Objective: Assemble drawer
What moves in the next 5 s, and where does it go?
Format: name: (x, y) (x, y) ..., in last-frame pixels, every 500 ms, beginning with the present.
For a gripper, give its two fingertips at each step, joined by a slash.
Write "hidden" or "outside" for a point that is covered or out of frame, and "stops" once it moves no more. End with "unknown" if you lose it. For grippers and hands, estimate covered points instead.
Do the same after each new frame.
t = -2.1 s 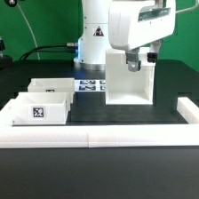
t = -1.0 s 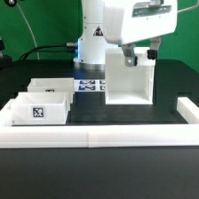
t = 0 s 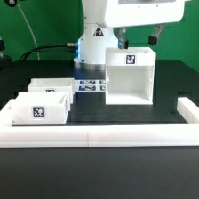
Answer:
white drawer housing: (130, 76) (130, 76) (130, 76) (130, 76) (130, 76) (129, 76) (128, 76) (130, 79) (134, 85) (138, 91) (141, 94)
gripper: (127, 48)/(151, 45) (129, 44)/(157, 44) (136, 47)/(164, 46) (137, 53)/(164, 51) (136, 58)/(163, 56) (146, 57)/(153, 57) (149, 57)/(150, 57) (151, 59)/(152, 59) (161, 68)/(163, 68) (166, 73)/(169, 73) (168, 73)/(170, 72)

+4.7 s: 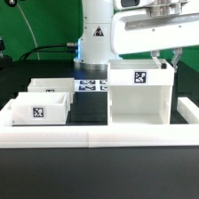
white drawer housing: (140, 94) (142, 94) (145, 93) (152, 93) (159, 92) (166, 92) (171, 96) (173, 98) (172, 99) stops
gripper: (167, 73)/(169, 73) (169, 73)/(171, 72) (171, 75)/(173, 75) (176, 75)/(177, 75) (178, 76)/(179, 76) (177, 78)/(178, 78) (188, 82)/(189, 82) (191, 83)/(192, 84) (188, 82)/(195, 85) (188, 81)/outside (171, 58)/(192, 56)

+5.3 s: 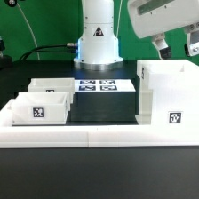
gripper: (169, 58)/(191, 55) (152, 59)/(189, 52) (148, 61)/(185, 52) (112, 57)/(148, 51) (95, 58)/(130, 52) (81, 69)/(114, 66) (60, 83)/(92, 82) (57, 85)/(89, 83) (52, 100)/(83, 98) (53, 108)/(82, 107) (54, 109)/(83, 108)

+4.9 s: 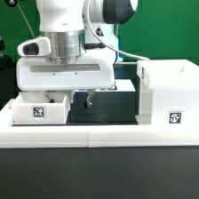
white drawer with knob: (42, 108) (42, 108) (44, 107) (49, 105) (56, 104) (63, 105) (69, 105) (83, 106) (86, 108) (99, 110) (103, 110)
gripper: (54, 109)/(83, 108) (63, 109)/(73, 108) (67, 109)/(69, 109) (76, 102)/(78, 102) (77, 101)/(79, 101) (77, 102)/(79, 101) (75, 102)/(76, 101) (76, 103)/(76, 102) (77, 103)/(77, 102) (88, 106)/(88, 105) (90, 106)/(90, 106)

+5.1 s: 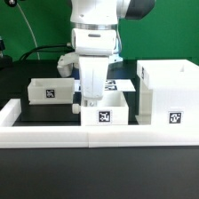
white drawer with knob: (104, 110) (107, 112) (115, 112) (117, 113) (124, 112) (124, 113) stops
gripper: (92, 107)/(92, 106) (94, 108)/(94, 108) (101, 109)/(101, 109) (104, 111)/(104, 110) (109, 110)/(109, 110) (110, 111)/(110, 110) (111, 113)/(110, 112) (113, 113)/(113, 112) (114, 113)/(114, 112) (113, 113)/(113, 113) (112, 113)/(112, 112)

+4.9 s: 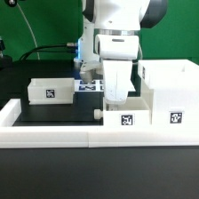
white drawer with knob: (125, 114) (124, 116) (124, 116) (129, 115) (130, 115) (132, 117) (132, 117) (132, 117) (132, 117) (138, 116) (144, 116)
gripper: (113, 113)/(113, 113) (111, 113)/(111, 112) (112, 113)/(111, 112) (116, 112)/(116, 112) (116, 113)/(116, 112) (120, 112)/(118, 108) (118, 95)/(115, 88) (86, 101)/(83, 92) (91, 113)/(87, 103) (100, 120)/(98, 108) (112, 119)/(110, 108)

